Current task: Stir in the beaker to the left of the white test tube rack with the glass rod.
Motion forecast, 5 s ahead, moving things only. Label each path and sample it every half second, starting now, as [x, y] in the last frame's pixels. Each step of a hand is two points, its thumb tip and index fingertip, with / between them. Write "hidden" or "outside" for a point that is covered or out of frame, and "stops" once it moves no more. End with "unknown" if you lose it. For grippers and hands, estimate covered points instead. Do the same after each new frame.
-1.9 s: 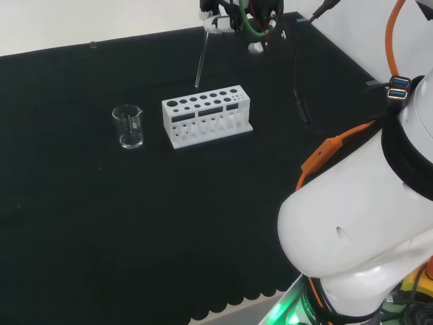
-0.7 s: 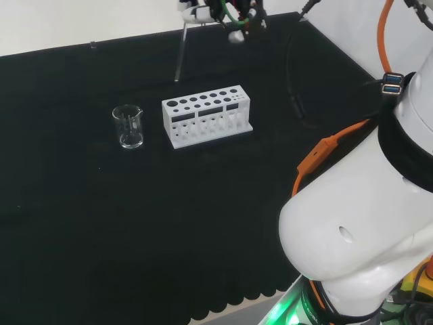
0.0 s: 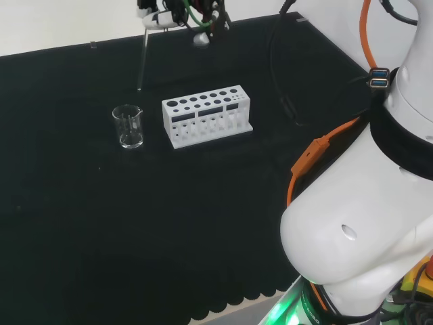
glass rod: [144, 47] [137, 52] [129, 58] [126, 64] [129, 72] [136, 77] [138, 83] [134, 88] [131, 89] [127, 91] [131, 85]
five-fingered robot hand: [146, 22]/[142, 13] [138, 27]/[134, 18] [130, 31]/[125, 22] [127, 39]/[122, 30] [130, 49]/[125, 40] [137, 53]/[131, 45] [139, 61]/[133, 53] [134, 66]/[128, 58] [132, 66]/[125, 58] [127, 69]/[120, 61] [131, 64]/[124, 56]

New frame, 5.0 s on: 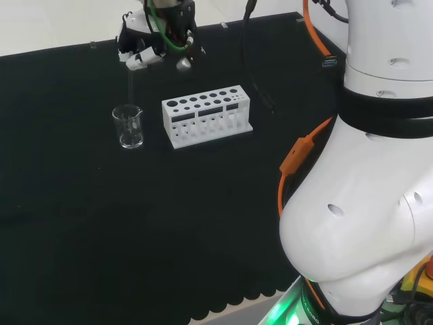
glass rod: [131, 85] [133, 89] [122, 91] [133, 86] [137, 85] [130, 87] [131, 83] [134, 92] [121, 95] [124, 89] [134, 90]
five-fingered robot hand: [131, 64]/[124, 56] [133, 66]/[127, 58] [121, 69]/[114, 61] [133, 65]/[127, 57] [138, 65]/[131, 57] [130, 66]/[123, 58] [132, 64]/[124, 56] [133, 71]/[127, 64] [120, 76]/[113, 68] [122, 69]/[115, 62] [133, 70]/[126, 63]

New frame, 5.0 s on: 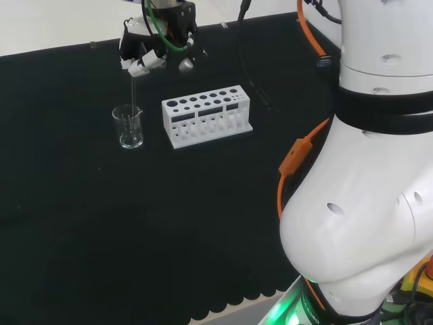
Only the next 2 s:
glass rod: [134, 90] [121, 92] [121, 92] [129, 91] [131, 91]
five-fingered robot hand: [133, 70]/[126, 63] [118, 72]/[110, 65] [118, 72]/[111, 65] [127, 70]/[119, 62] [129, 68]/[122, 60]

